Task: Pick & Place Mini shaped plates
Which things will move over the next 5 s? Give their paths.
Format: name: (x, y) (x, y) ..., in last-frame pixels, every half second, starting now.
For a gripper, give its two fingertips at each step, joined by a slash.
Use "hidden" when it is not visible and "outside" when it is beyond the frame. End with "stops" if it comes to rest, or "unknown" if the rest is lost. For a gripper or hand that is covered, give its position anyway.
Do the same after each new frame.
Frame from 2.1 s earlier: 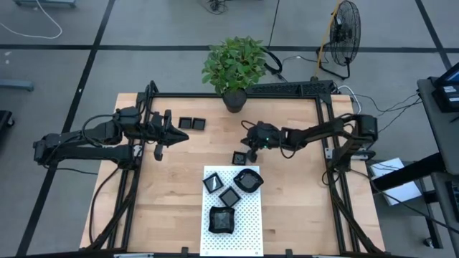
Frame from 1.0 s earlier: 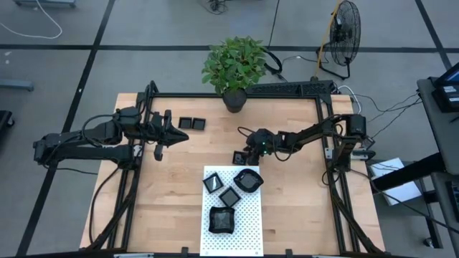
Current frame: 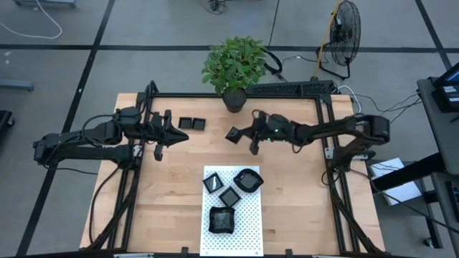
small black square dish: (234, 135) (226, 157) (214, 182) stops
black square plate: (229, 197) (229, 197) (229, 197) (229, 197) (229, 197) (229, 197) (229, 197) (224, 197) (220, 198) stops
robot's left gripper: (189, 136)/(189, 138) (189, 136)/(189, 138) (189, 136)/(189, 138) (189, 137)/(189, 138) (189, 137)/(189, 138) (194, 136)/(194, 137) (197, 127)/(197, 128) stops
robot's right gripper: (239, 131)/(239, 131) (233, 133)/(233, 133) (219, 172)/(219, 172) (214, 175)/(214, 175) (215, 176)/(214, 174) (225, 177)/(221, 170) (238, 197)/(233, 190) (243, 206)/(238, 199) (241, 206)/(236, 199) (239, 200)/(236, 192) (247, 196)/(246, 192)

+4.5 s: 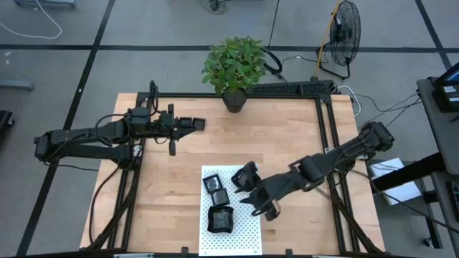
black square plate: (220, 198) (220, 198) (220, 198) (220, 198) (220, 198) (222, 200) (227, 202) (234, 208) (242, 209) (249, 210) (251, 212)
robot's right gripper: (239, 200)/(236, 192) (247, 196)/(246, 192) (236, 197)/(236, 197) (219, 198)/(218, 197) (218, 197)/(218, 197) (224, 199)/(224, 199) (229, 201)/(229, 201) (236, 207)/(236, 207) (244, 207)/(244, 207) (251, 210)/(251, 210) (255, 212)/(255, 212)

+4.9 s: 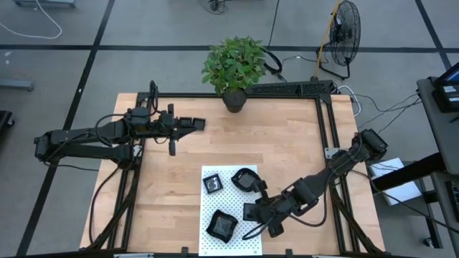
robot's right gripper: (254, 211)/(254, 211) (256, 214)/(256, 214) (256, 215)/(256, 215) (255, 213)/(255, 212) (272, 207)/(273, 198) (272, 213)/(271, 207) (272, 211)/(272, 207) (268, 217)/(267, 212) (265, 215)/(264, 211) stops

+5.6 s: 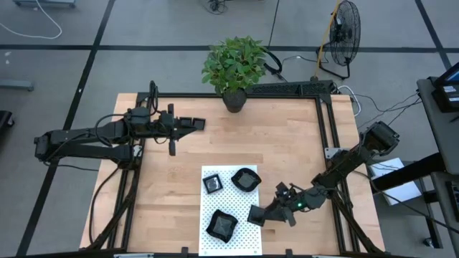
black square plate: (257, 216) (258, 216) (263, 223) (244, 201) (225, 180) (216, 175) (214, 180) (213, 181) stops
robot's right gripper: (263, 217)/(261, 213) (263, 218)/(262, 216) (266, 220)/(266, 220) (245, 226)/(245, 226) (226, 176)/(226, 176) (216, 182)/(216, 182) (216, 184)/(216, 184) (217, 188)/(216, 185) (224, 186)/(222, 182) (223, 193)/(221, 189) (221, 189)/(218, 183)

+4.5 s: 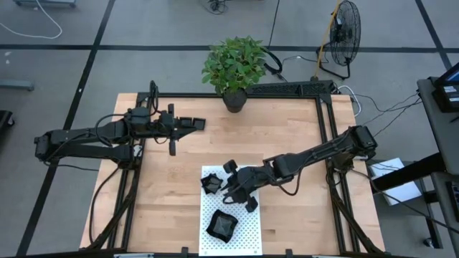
black square plate: (212, 184) (212, 184) (212, 184) (211, 184) (211, 183) (210, 179) (208, 175) (208, 176) (208, 178) stops
robot's right gripper: (223, 193)/(221, 189) (221, 189)/(218, 183) (220, 187)/(219, 184) (219, 185)/(219, 185) (217, 189)/(217, 189) (213, 185)/(213, 185) (213, 185)/(213, 185) (213, 188)/(213, 188) (214, 192)/(214, 192) (213, 184)/(213, 184) (213, 181)/(213, 181)

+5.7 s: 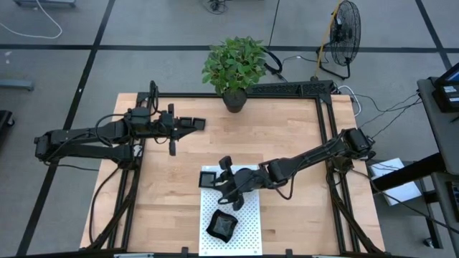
small black square dish: (185, 123) (185, 123) (185, 123) (185, 123) (185, 123) (185, 123) (184, 122) (183, 125) (193, 152) (202, 176) (206, 184)
robot's left gripper: (197, 127)/(197, 129) (197, 127)/(197, 129) (197, 124)/(197, 126) (169, 121)/(176, 124) (173, 122)/(181, 124) (175, 121)/(181, 123) (177, 122)/(177, 122) (177, 116)/(177, 116) (191, 134)/(191, 134) (203, 170)/(203, 171) (207, 175)/(207, 175)
robot's right gripper: (213, 186)/(212, 182) (245, 176)/(245, 171) (277, 151)/(277, 147) (283, 139)/(284, 135) stops

